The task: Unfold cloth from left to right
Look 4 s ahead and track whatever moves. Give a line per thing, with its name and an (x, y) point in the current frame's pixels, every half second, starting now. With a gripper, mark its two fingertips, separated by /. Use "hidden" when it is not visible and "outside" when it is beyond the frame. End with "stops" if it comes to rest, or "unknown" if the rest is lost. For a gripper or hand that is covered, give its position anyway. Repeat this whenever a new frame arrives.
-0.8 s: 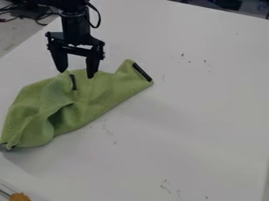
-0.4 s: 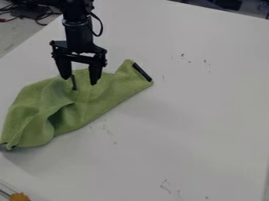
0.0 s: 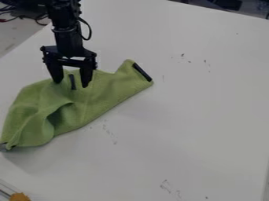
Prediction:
green cloth: (71, 103) (71, 103) (71, 103) (71, 103) (71, 101) (72, 110) (72, 116) stops
black robot gripper: (58, 83)/(85, 87) (56, 87)/(78, 89) (62, 86)/(72, 87) (65, 85)/(70, 86) (66, 67)/(71, 68) (96, 91)/(102, 92) (122, 125)/(129, 125) (128, 134)/(139, 135) (125, 125)/(140, 125)

